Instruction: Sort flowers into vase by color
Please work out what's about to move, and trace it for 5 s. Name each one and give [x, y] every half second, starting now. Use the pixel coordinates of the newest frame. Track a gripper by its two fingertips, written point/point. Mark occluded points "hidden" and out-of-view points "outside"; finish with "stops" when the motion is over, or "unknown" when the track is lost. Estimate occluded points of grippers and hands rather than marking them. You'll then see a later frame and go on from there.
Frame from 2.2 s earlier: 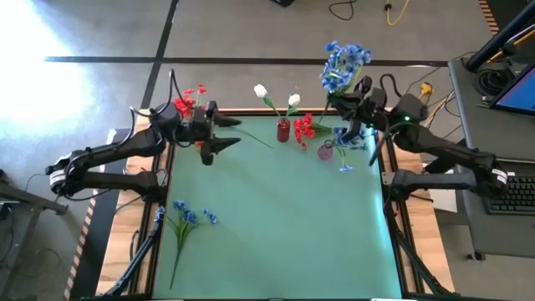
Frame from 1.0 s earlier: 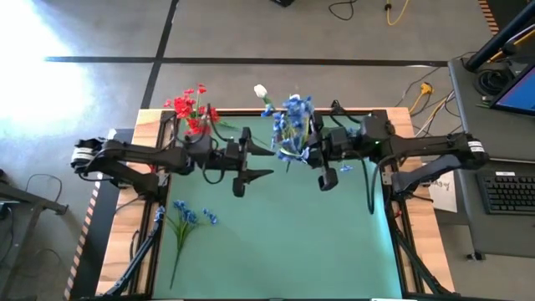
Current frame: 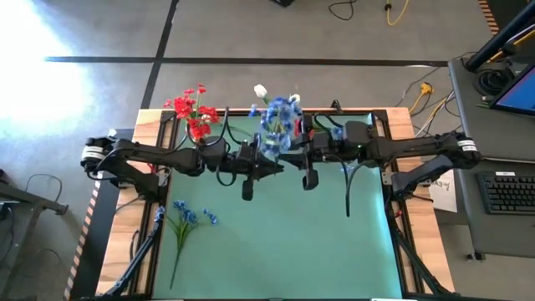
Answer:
blue flower bunch: [277, 132] [276, 129] [283, 121] [303, 105] [324, 88] [331, 86] [330, 92] [329, 95] [327, 98] [326, 103] [325, 113]
robot's left gripper: [283, 169]/[283, 169] [283, 165]/[283, 165] [283, 162]/[283, 165] [281, 157]/[281, 171] [270, 148]/[270, 162] [251, 145]/[251, 160] [241, 142]/[241, 158] [240, 143]/[240, 158] [235, 142]/[235, 157] [232, 141]/[232, 156] [228, 141]/[227, 156]
robot's right gripper: [274, 153]/[274, 149] [277, 154]/[277, 145] [279, 149]/[279, 148] [299, 118]/[299, 118] [322, 110]/[323, 110] [331, 103]/[331, 102] [329, 112]/[329, 111] [327, 116]/[327, 115] [327, 120]/[328, 119] [327, 120]/[328, 118] [329, 119]/[332, 114]

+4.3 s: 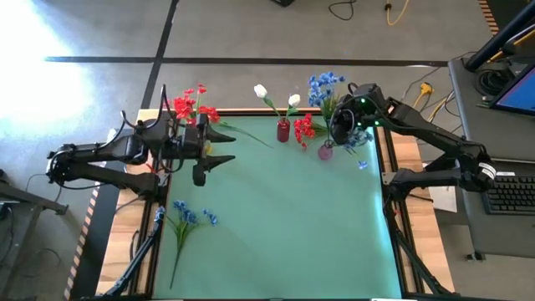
blue flower bunch: [326, 100] [326, 109] [325, 119] stops
blue flower bunch: [184, 232] [184, 232] [184, 232] [184, 232] [184, 232] [184, 232] [184, 232] [184, 232] [186, 231] [194, 230] [202, 229]
robot's left gripper: [235, 141]/[234, 157] [228, 140]/[227, 155] [230, 143]/[229, 158] [222, 158]/[223, 168] [198, 191]/[205, 197] [189, 213]/[199, 218] [184, 229]/[195, 234] [171, 242]/[188, 246] [173, 247]/[187, 251] [175, 245]/[185, 247] [183, 247]/[184, 247]
robot's right gripper: [327, 120]/[328, 119] [327, 121]/[329, 117] [337, 108]/[343, 102] [341, 91]/[348, 84] [341, 91]/[348, 83] [341, 91]/[348, 84] [341, 95]/[347, 88] stops

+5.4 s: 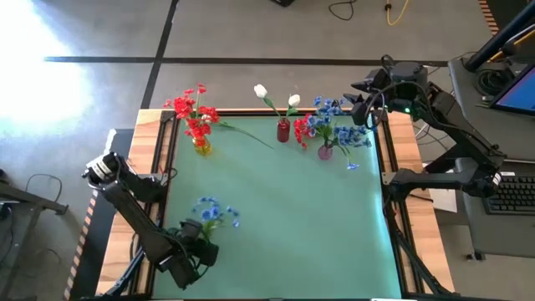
blue flower bunch: [208, 228] [236, 214] [259, 208] [266, 196] [257, 163] [259, 146] [266, 142] [267, 140] [270, 142] stops
robot's left gripper: [203, 243]/[203, 243] [230, 227]/[230, 227] [249, 213]/[249, 213] [260, 197]/[260, 197] [257, 163]/[257, 163] [259, 150]/[259, 150] [269, 149]/[269, 149] [270, 149]/[270, 149] [272, 150]/[272, 150] [275, 153]/[275, 153] [275, 153]/[275, 153]
robot's right gripper: [344, 95]/[350, 86] [341, 96]/[347, 87] [339, 98]/[343, 89] [334, 104]/[336, 95] [318, 117]/[318, 106] [288, 140]/[288, 128] [278, 148]/[278, 136] [270, 152]/[270, 140] [269, 155]/[269, 139] [267, 161]/[266, 147] [263, 157]/[263, 152]

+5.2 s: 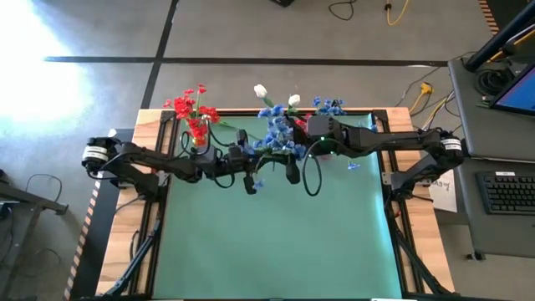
blue flower bunch: [273, 141] [273, 139] [292, 126] [313, 123] [335, 118] [341, 116] [337, 115] [334, 115] [329, 117] [330, 117] [334, 117]
robot's left gripper: [276, 155]/[276, 155] [274, 150]/[276, 159] [268, 151]/[270, 164] [254, 151]/[256, 163] [248, 146]/[251, 158] stops
robot's right gripper: [264, 156]/[264, 151] [264, 154]/[264, 154] [282, 139]/[282, 139] [301, 137]/[301, 137] [323, 124]/[323, 124] [333, 117]/[333, 117] [330, 116]/[330, 116] stops

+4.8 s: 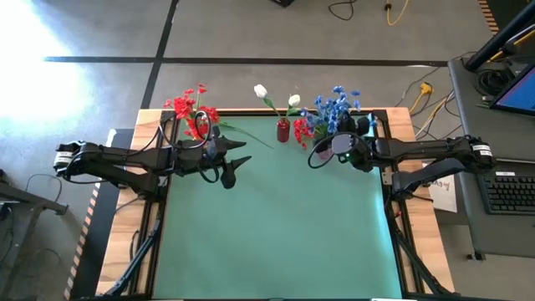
blue flower bunch: [333, 117] [336, 118] [335, 120] [337, 120] [338, 118] [340, 118] [335, 126] [330, 133] stops
robot's left gripper: [246, 145]/[250, 156] [246, 145]/[250, 156] [243, 144]/[247, 155] [239, 140]/[244, 151] [239, 140]/[244, 151] [235, 139]/[241, 150] [232, 137]/[237, 149] [231, 137]/[236, 149] [231, 137]/[237, 149] [233, 137]/[237, 148] [231, 142]/[235, 153]
robot's right gripper: [328, 119]/[328, 119] [328, 121]/[331, 119] [324, 120]/[335, 116] [326, 121]/[341, 115] [329, 124]/[345, 117] [336, 119]/[351, 111] [335, 132]/[350, 123] [342, 130]/[358, 123] [344, 117]/[359, 109] [332, 87]/[347, 78] [351, 85]/[363, 79]

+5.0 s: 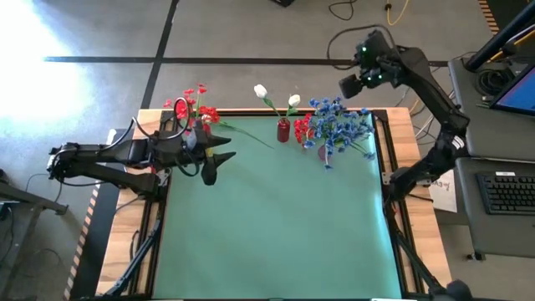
robot's right gripper: [351, 85]/[363, 79] [353, 91]/[364, 88] [350, 107]/[358, 106] [342, 119]/[348, 116] [336, 127]/[340, 122] [330, 131]/[332, 124] [327, 130]/[329, 123] [326, 128]/[329, 119] [325, 125]/[329, 115] [322, 123]/[326, 113] [322, 120]/[325, 113]

